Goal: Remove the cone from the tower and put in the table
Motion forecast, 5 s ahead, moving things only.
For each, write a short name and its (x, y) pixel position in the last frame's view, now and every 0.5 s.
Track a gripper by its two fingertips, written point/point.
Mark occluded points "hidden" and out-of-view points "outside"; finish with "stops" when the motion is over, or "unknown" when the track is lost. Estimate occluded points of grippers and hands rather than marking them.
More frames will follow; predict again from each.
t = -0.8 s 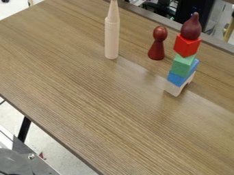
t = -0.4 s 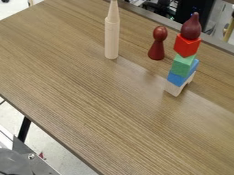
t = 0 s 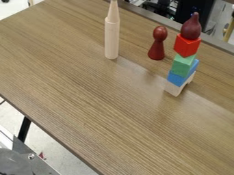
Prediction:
maroon onion-shaped cone: (191, 27) (191, 27) (191, 27) (191, 27) (191, 27) (191, 27) (191, 27) (191, 26) (190, 17) hidden (139, 7)
black robot gripper: outside outside outside outside outside outside (183, 15)/(208, 27) (181, 27)/(204, 41) (181, 16)/(200, 27) outside (130, 5)/(150, 14)

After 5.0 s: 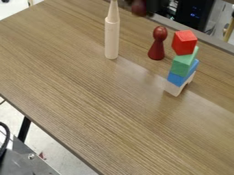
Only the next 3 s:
maroon onion-shaped cone: (139, 7) (113, 21) (89, 35) (73, 48) (68, 54) (64, 57) (62, 59)
black robot gripper: (130, 5)/(150, 14) (104, 20)/(124, 28) (80, 34)/(100, 42) (63, 49)/(84, 55) (57, 55)/(80, 60) (53, 58)/(79, 63) (51, 60)/(78, 65)

